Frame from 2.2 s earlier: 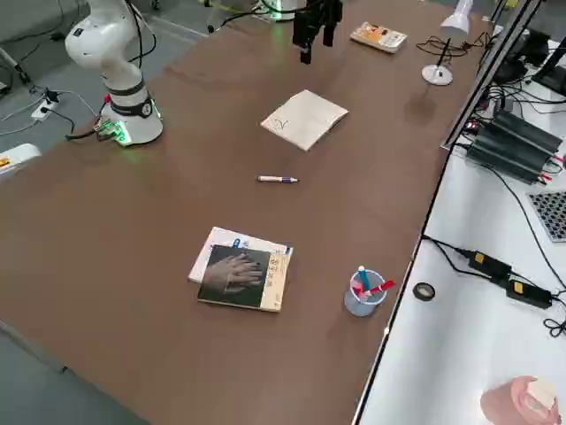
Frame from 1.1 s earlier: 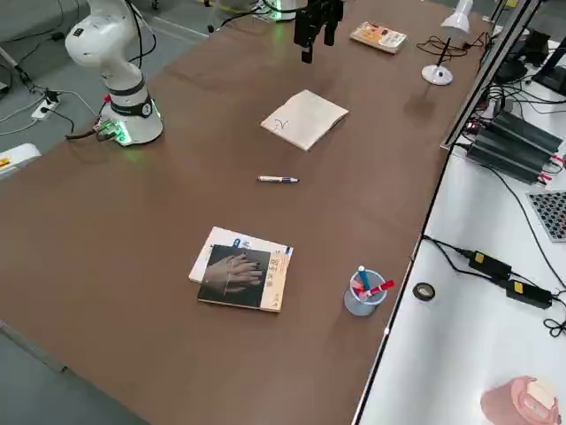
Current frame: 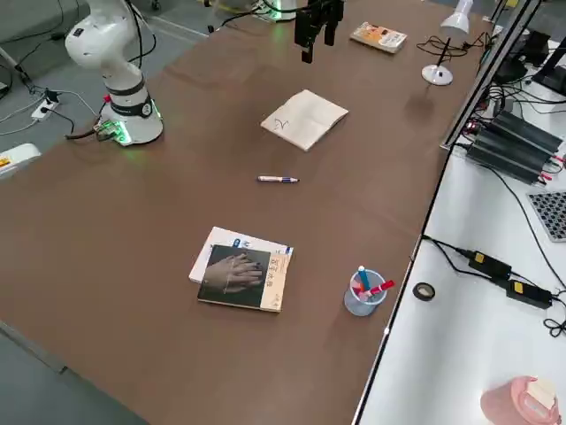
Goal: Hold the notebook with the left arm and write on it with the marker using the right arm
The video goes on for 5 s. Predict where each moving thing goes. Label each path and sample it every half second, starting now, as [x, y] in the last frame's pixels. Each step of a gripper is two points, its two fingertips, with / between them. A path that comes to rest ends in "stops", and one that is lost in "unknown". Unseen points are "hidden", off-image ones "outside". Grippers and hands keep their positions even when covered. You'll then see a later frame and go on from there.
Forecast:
right gripper: [329, 45]/[331, 36] [329, 45]/[331, 36] [329, 45]/[334, 37] [329, 47]/[338, 41] [332, 58]/[340, 50] [334, 69]/[342, 58] [329, 79]/[337, 68] [324, 89]/[333, 76] [325, 93]/[334, 82] [327, 98]/[336, 87] [329, 103]/[338, 91]

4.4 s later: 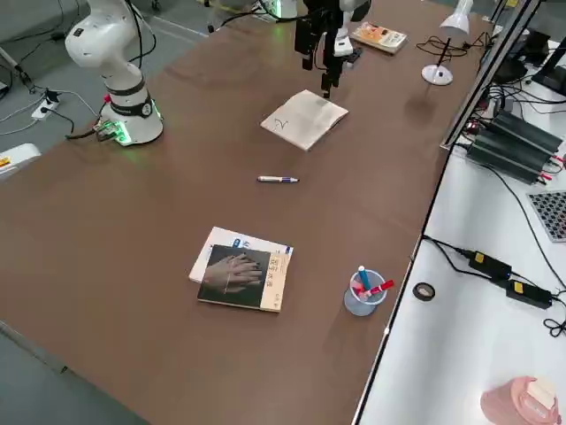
left gripper: [307, 69]/[309, 57] [307, 69]/[309, 57] [307, 70]/[309, 57] [307, 70]/[309, 58] [307, 70]/[309, 58] [307, 70]/[309, 58] [307, 71]/[309, 58] [307, 75]/[309, 62] [308, 79]/[309, 66] [313, 96]/[315, 81] [322, 120]/[324, 104]
right gripper: [326, 97]/[335, 86] [329, 102]/[337, 90] [331, 106]/[340, 94] [333, 109]/[341, 96] stops

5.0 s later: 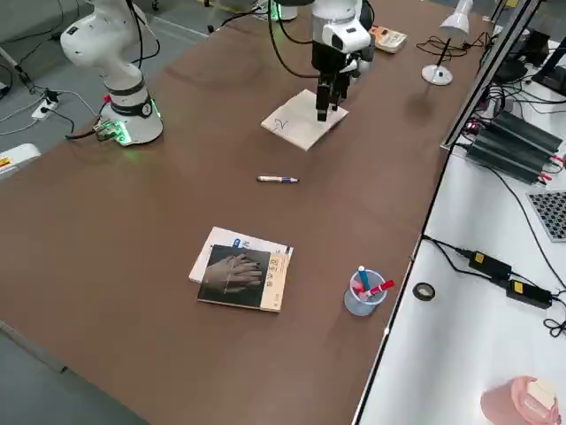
left gripper: [322, 120]/[324, 104] [309, 134]/[312, 119] [297, 148]/[300, 133] [287, 160]/[291, 145] [283, 169]/[287, 154] [284, 183]/[284, 166] [280, 185]/[280, 169] [276, 187]/[276, 171] [272, 189]/[272, 173] stops

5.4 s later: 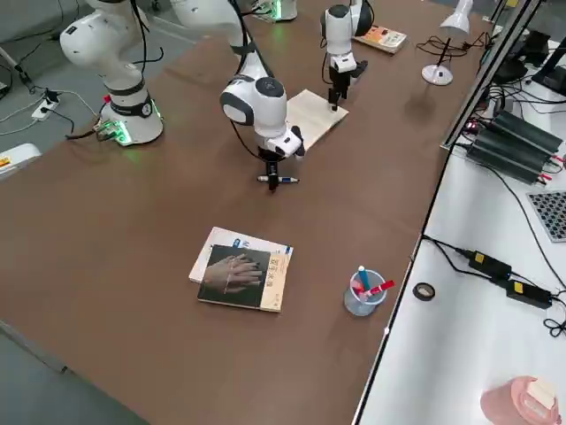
left gripper: [272, 190]/[273, 174] [272, 188]/[272, 178] [271, 186]/[272, 181] [279, 168]/[279, 163] [290, 145]/[289, 140] [298, 124]/[297, 120] [296, 113]/[294, 110] [295, 102]/[291, 99] [291, 105]/[287, 102] [287, 111]/[283, 108] [283, 113]/[280, 110]

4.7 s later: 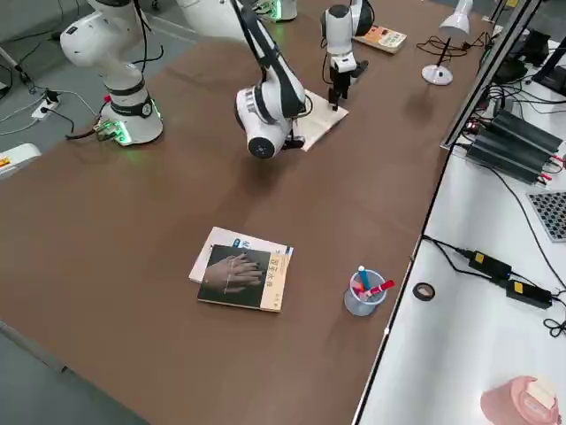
left gripper: [285, 113]/[281, 111] [282, 113]/[279, 110] [279, 112]/[276, 110] [278, 114]/[275, 111] stops

